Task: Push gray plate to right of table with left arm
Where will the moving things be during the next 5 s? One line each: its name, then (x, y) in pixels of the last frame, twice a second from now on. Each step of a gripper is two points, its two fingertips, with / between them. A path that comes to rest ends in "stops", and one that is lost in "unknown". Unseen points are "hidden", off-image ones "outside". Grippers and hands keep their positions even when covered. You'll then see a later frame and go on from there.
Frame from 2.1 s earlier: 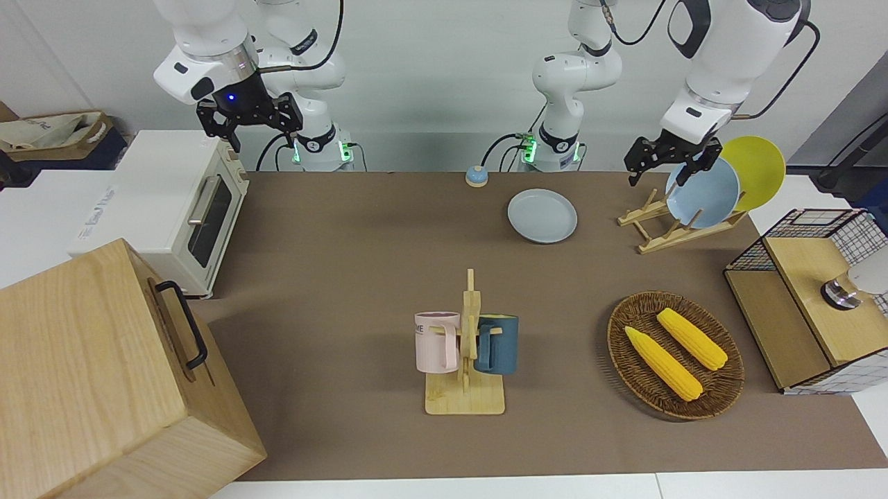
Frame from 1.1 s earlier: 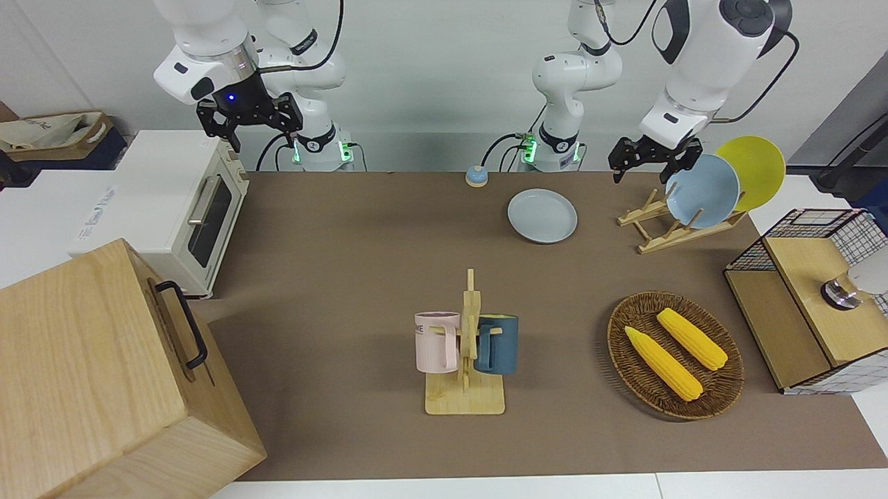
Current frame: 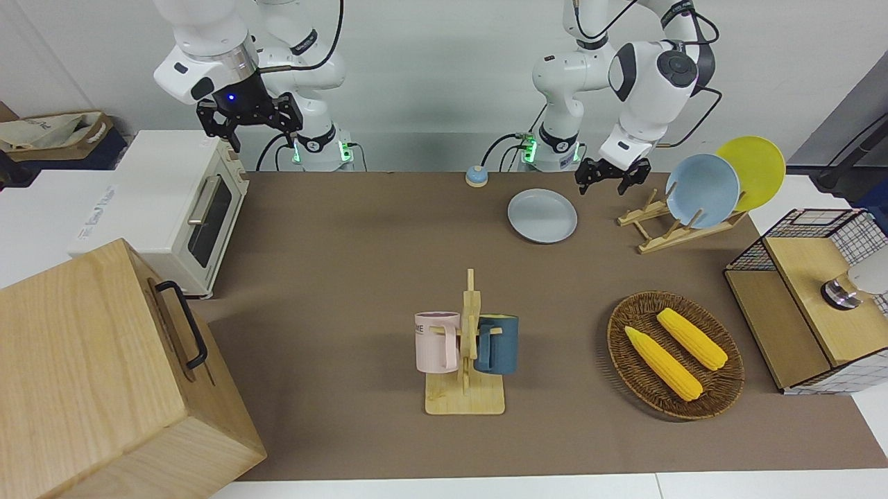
gray plate: (542, 216) (542, 216) (542, 216) (542, 216) (542, 216) (544, 217) (532, 222) (517, 227) (502, 231) (474, 234) (449, 235)
robot's left gripper: (582, 194)/(617, 194) (572, 206)/(605, 205) (562, 215)/(593, 215) (557, 220)/(589, 219) (563, 223)/(581, 223) (570, 224)/(577, 223) (570, 223)/(573, 223) (552, 226)/(554, 225) (534, 231)/(536, 230) (504, 233)/(506, 233) (479, 234)/(482, 234)

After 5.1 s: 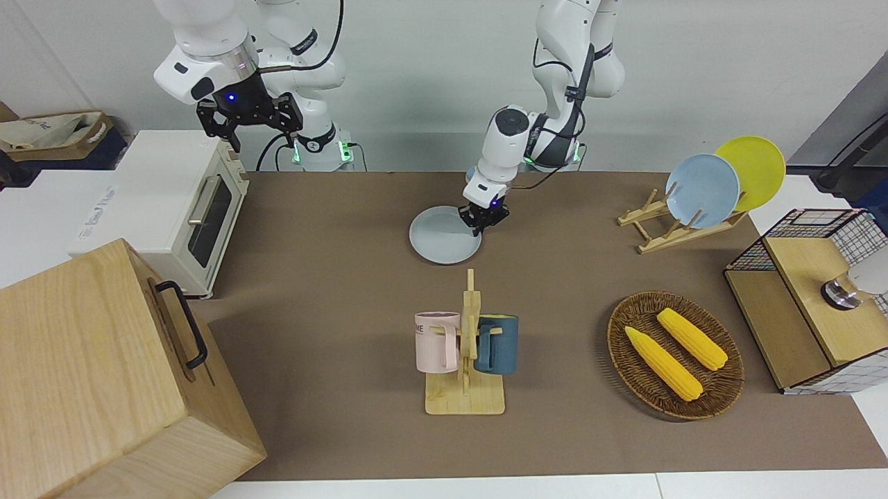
gray plate: (445, 236) (418, 236) (400, 237) (382, 239) (374, 241) stops
robot's left gripper: (476, 234)/(479, 234) (450, 234)/(452, 234) (428, 234)/(430, 234) (414, 237)/(415, 237) (406, 238)/(408, 238) (404, 239)/(409, 238) (388, 239)/(419, 237) (391, 241)/(424, 238) (400, 240)/(434, 236) (434, 234)/(469, 231) (489, 221)/(526, 219)

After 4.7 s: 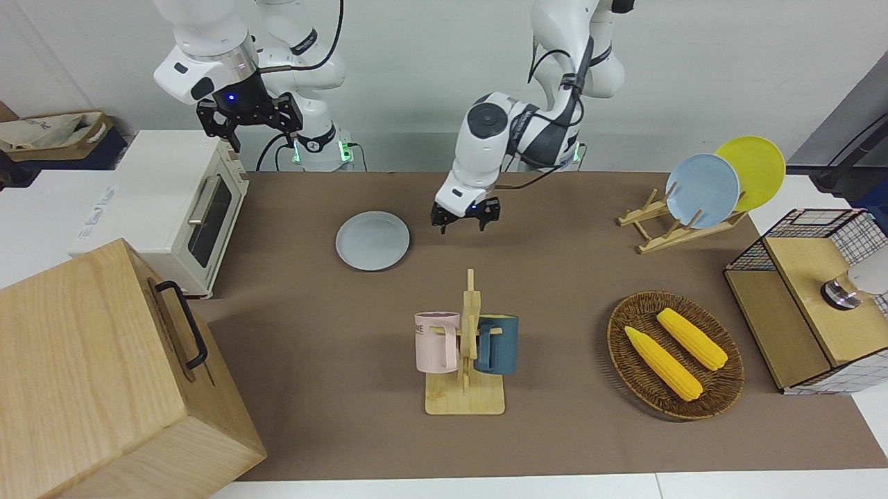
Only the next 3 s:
robot's left gripper: (450, 230)/(486, 227) (505, 218)/(543, 216) (559, 204)/(598, 203) (594, 187)/(634, 186) (623, 173)/(663, 171) (637, 166)/(677, 164) (644, 160)/(686, 159)

